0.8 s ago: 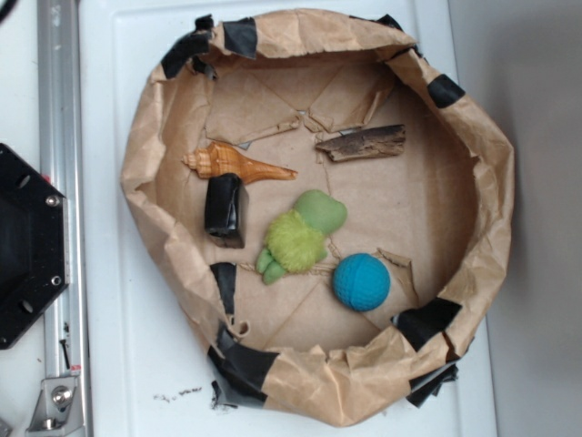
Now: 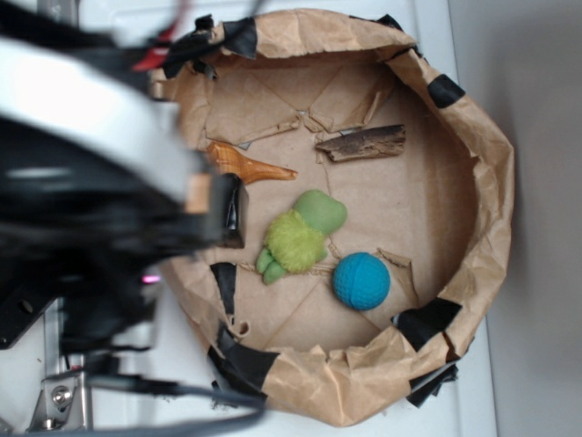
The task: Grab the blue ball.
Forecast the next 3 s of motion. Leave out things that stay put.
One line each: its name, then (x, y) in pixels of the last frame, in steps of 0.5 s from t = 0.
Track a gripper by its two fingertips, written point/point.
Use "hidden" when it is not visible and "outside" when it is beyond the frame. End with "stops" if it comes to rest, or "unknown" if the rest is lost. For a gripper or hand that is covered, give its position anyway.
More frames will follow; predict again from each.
robot's right gripper: (142, 139)/(135, 276) (297, 146)/(257, 249) (360, 164)/(317, 251) (376, 220)/(341, 300) (387, 238)/(355, 305) (388, 244)/(368, 290) (360, 229)/(346, 274)

